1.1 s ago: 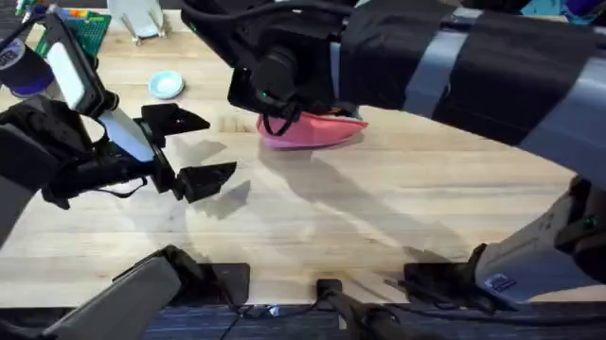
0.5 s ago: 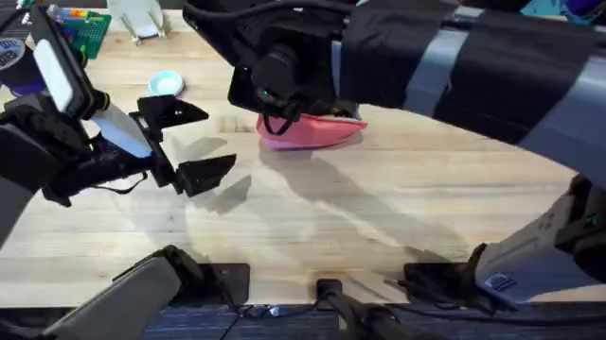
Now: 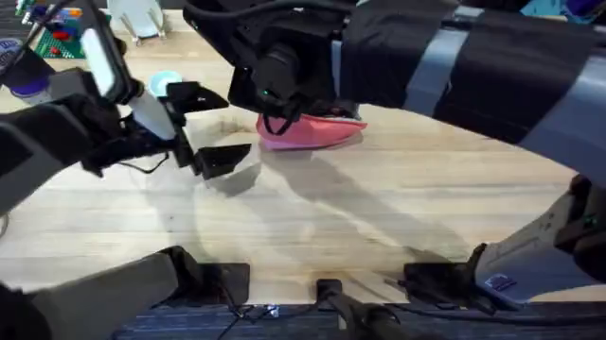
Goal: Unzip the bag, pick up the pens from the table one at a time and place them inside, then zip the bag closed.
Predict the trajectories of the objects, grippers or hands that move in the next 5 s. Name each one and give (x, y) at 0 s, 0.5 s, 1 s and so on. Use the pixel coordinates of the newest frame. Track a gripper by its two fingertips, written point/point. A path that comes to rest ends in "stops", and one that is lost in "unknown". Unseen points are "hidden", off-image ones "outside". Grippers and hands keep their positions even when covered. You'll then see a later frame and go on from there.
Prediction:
robot's left gripper: (228, 105)/(248, 143) (260, 100)/(274, 133) (273, 106)/(281, 123) (277, 115)/(277, 115) (277, 114)/(277, 115) (280, 115)/(280, 115) (281, 116)/(281, 116) (281, 116)/(281, 116) (278, 115)/(278, 115) (277, 115)/(278, 116) (271, 100)/(285, 131)
robot's right gripper: (261, 99)/(261, 99) (261, 99)/(261, 99) (263, 98)/(263, 98) (277, 96)/(277, 96) (309, 86)/(309, 86) (364, 77)/(364, 77) (374, 98)/(374, 98) (372, 102)/(372, 102) (373, 77)/(413, 88) (365, 94)/(410, 88) (365, 103)/(410, 95)

